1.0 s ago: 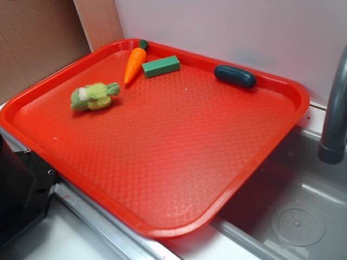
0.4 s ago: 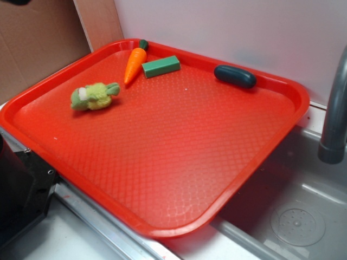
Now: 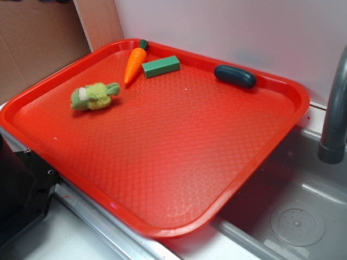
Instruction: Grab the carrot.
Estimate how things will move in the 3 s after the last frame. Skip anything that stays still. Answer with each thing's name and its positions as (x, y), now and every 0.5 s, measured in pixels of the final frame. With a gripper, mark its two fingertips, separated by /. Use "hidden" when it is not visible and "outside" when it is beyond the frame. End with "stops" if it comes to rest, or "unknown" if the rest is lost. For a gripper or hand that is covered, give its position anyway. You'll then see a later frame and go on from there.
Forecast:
orange toy carrot: (136, 62) (136, 62) (136, 62) (136, 62) (136, 61) (119, 53) (91, 20)
robot's right gripper: outside (60, 23)/(100, 17) (91, 37)/(128, 31) (109, 47)/(143, 43) (119, 61)/(148, 59) (112, 51)/(136, 51) (95, 14)/(120, 18)

